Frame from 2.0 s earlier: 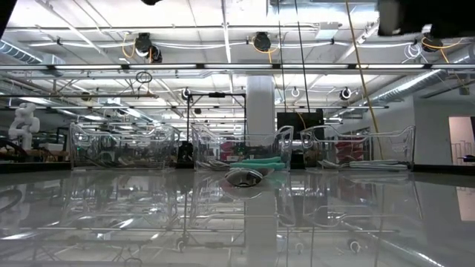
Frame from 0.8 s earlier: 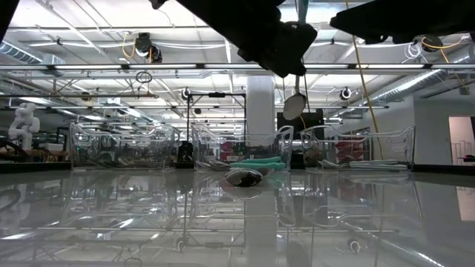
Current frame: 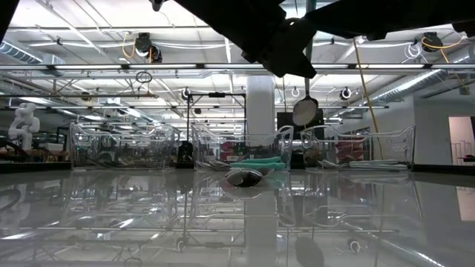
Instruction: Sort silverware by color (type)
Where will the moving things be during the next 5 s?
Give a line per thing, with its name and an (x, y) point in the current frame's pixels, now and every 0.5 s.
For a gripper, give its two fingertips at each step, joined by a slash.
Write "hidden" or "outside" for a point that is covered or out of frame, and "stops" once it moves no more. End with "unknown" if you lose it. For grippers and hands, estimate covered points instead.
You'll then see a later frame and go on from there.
spoon with pale handle: (307, 58) (310, 60) (373, 59) (403, 68) (413, 75) (421, 81) (421, 87) (416, 93) (372, 96) (328, 99) (316, 98)
robot's left gripper: (311, 71)/(312, 72) (310, 71)/(315, 73) (315, 18)/(329, 16) (360, 45)/(377, 39) (380, 61)/(396, 54) (410, 81)/(428, 82) (435, 102)/(448, 105) (414, 130)/(414, 130) (347, 144)/(348, 145) (301, 121)/(302, 122) (299, 122)/(299, 122)
robot's right gripper: (304, 20)/(300, 24) (304, 15)/(303, 16) outside outside (450, 11)/(442, 11) outside/(469, 8) outside (462, 23)/(445, 22) (384, 68)/(362, 68) (355, 80)/(344, 74) (350, 72)/(344, 69)

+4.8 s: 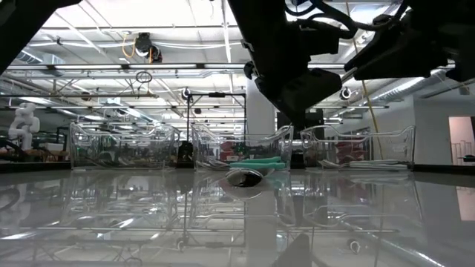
spoon with pale handle: (318, 99) (312, 96) (305, 117) (303, 117) (305, 111) (311, 96) (315, 86) (315, 86) (317, 86) (326, 77) (331, 66)
robot's left gripper: (299, 123)/(300, 123) (295, 117)/(296, 117) (295, 139)/(296, 140) (298, 143)/(299, 143) (296, 126)/(297, 127) (302, 101)/(302, 102) (300, 102)/(301, 103) (299, 103)/(300, 103) (297, 104)/(301, 108) (288, 87)/(300, 96) (275, 79)/(286, 87)
robot's right gripper: (354, 76)/(346, 69) (344, 76)/(339, 72) (354, 91)/(346, 76) (340, 106)/(333, 86) (340, 74)/(335, 63) (342, 70)/(336, 65) (342, 68)/(339, 67) (341, 67)/(339, 67) (341, 68)/(340, 67) (352, 58)/(351, 58) (356, 52)/(354, 53)

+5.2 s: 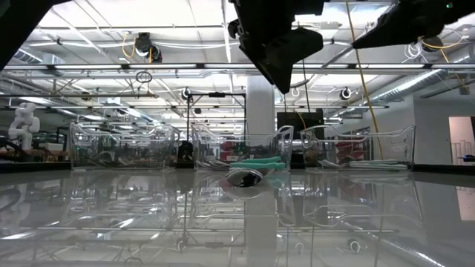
spoon with pale handle: (329, 63) (341, 50) (344, 69) (345, 95) (344, 116) (342, 130) (343, 143) (352, 157) (355, 162) stops
robot's left gripper: (275, 82)/(285, 90) (277, 83)/(287, 91) (278, 82)/(288, 91) (285, 80)/(295, 88) (288, 73)/(300, 81) (290, 74)/(301, 81) (290, 74)/(301, 81) (290, 75)/(302, 82) (290, 75)/(301, 82) (287, 79)/(298, 86) (275, 84)/(289, 90)
robot's right gripper: (353, 45)/(352, 45) (361, 30)/(361, 30) (353, 49)/(353, 49) (355, 67)/(355, 66) (352, 99)/(353, 98) (351, 109)/(351, 109) (352, 119)/(353, 120) (357, 122)/(358, 122) (355, 115)/(357, 116) (348, 74)/(348, 78) (345, 60)/(338, 66)

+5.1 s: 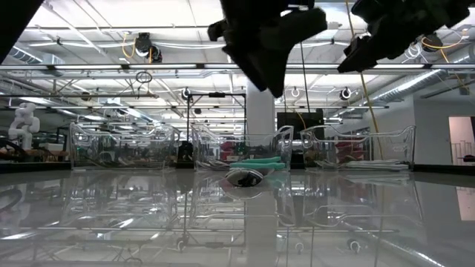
dark all-metal spoon: (244, 177) (244, 177) (244, 177) (244, 177) (243, 177) (230, 176) (230, 163) (254, 97) (268, 81) (282, 74) (290, 75)
spoon with mint handle: (254, 171) (254, 171) (254, 171) (254, 171) (254, 171) (258, 171) (263, 171) stops
robot's left gripper: (266, 87)/(280, 93) (234, 130)/(249, 138) (238, 143)/(256, 146) (232, 164)/(251, 168) (231, 176)/(249, 181) (225, 179)/(231, 181) (220, 178)/(220, 178) (267, 110)/(267, 110) (279, 79)/(279, 79) (295, 77)/(296, 77) (304, 76)/(305, 76)
robot's right gripper: (346, 62)/(338, 68) (354, 104)/(343, 107) (355, 128)/(340, 128) (355, 128)/(340, 128) (355, 128)/(340, 128) (356, 128)/(340, 128) (355, 128)/(340, 127) (353, 122)/(337, 122) (341, 98)/(329, 93) (354, 79)/(340, 70) (353, 83)/(342, 74)

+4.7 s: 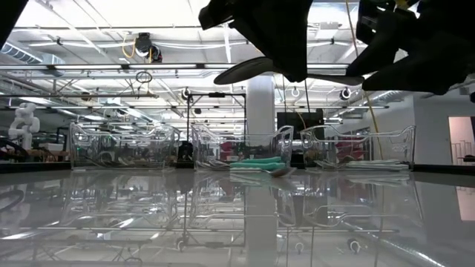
dark all-metal spoon: (287, 74) (292, 75) (291, 76) (280, 91) (271, 96) (270, 92) (269, 90) (268, 88) (267, 91) (267, 85) (262, 73)
robot's left gripper: (296, 77)/(296, 77) (305, 78)/(305, 78) (305, 76)/(310, 75) (287, 37)/(297, 43) (282, 33)/(291, 41) (284, 55)/(292, 78) (260, 76)/(266, 97) (257, 87)/(260, 96) (255, 96)/(256, 98) (255, 91)/(258, 101) (253, 101)/(254, 103)
robot's right gripper: (360, 85)/(347, 75) (352, 81)/(346, 77) (352, 81)/(351, 81) (326, 95)/(325, 95) (321, 99)/(321, 99) (322, 90)/(322, 90) (323, 88)/(322, 88) (323, 88)/(323, 88) (323, 86)/(323, 86) (323, 84)/(323, 84) (323, 79)/(322, 80)

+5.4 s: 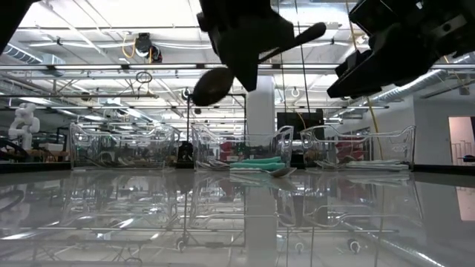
dark all-metal spoon: (258, 62) (257, 52) (281, 44) (300, 54) (302, 53) (310, 34) (314, 24) (315, 27) (324, 22) (320, 30) (316, 38)
robot's left gripper: (248, 88)/(248, 89) (227, 89)/(227, 89) (263, 79)/(262, 79) (284, 84)/(284, 84) (284, 87)/(284, 87) (303, 52)/(303, 52) (298, 53)/(298, 53) (301, 52)/(301, 52) (318, 43)/(318, 43) stops
robot's right gripper: (339, 88)/(330, 94) (381, 32)/(357, 35) outside outside outside (444, 26)/(420, 5) (446, 20)/outside (411, 23)/outside (397, 26)/outside (396, 16)/(396, 10) (382, 15)/(381, 5)

